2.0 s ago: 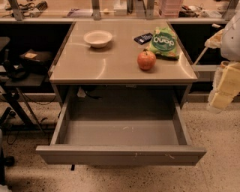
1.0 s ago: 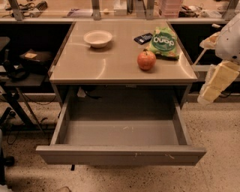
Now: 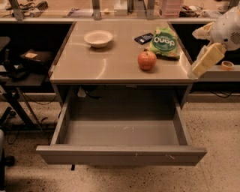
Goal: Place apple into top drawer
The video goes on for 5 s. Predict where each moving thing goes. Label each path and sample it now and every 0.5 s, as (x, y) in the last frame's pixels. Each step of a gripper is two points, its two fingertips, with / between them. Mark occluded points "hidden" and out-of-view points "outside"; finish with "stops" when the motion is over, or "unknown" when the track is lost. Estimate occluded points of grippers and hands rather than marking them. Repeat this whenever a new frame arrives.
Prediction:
green chip bag: (164, 43) (164, 43) (164, 43) (164, 43) (164, 43) (164, 43) (164, 42) (163, 42) (160, 41) (158, 41) (158, 41)
robot gripper with yellow fingers: (191, 76)/(194, 34) (187, 59)/(196, 20) (183, 52)/(195, 17) (179, 51)/(194, 20) (175, 50)/(190, 22) (170, 52)/(185, 26) (168, 58)/(181, 36) (161, 64)/(172, 45) (158, 64)/(165, 46) (153, 64)/(158, 44) (150, 64)/(151, 42)

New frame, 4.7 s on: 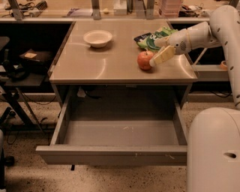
red apple: (147, 60) (147, 60) (147, 60) (147, 60) (147, 60) (147, 60) (146, 61) (145, 62) (145, 62) (151, 58) (170, 45)
robot gripper with yellow fingers: (151, 63)/(155, 43) (149, 65)/(150, 42) (152, 66)/(153, 44) (155, 68)/(158, 46) (150, 69)/(150, 47) (145, 70)/(142, 48) (141, 68)/(140, 50) (138, 65)/(137, 52) (138, 65)/(137, 53) (143, 62)/(144, 49) (159, 51)/(164, 33)

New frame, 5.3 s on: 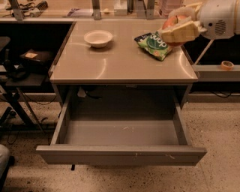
red apple: (177, 31) (173, 31) (168, 50) (160, 86) (159, 94) (159, 99) (157, 111) (155, 117) (151, 121) (144, 125) (144, 126)
robot gripper with yellow fingers: (160, 35)/(170, 16) (155, 37)/(166, 14) (149, 56)/(160, 35) (145, 92)/(154, 73) (145, 99)/(153, 81) (145, 103)/(153, 86) (145, 114)/(153, 100) (144, 120)/(151, 106) (140, 124)/(147, 111) (133, 129)/(139, 116) (133, 129)/(139, 116)

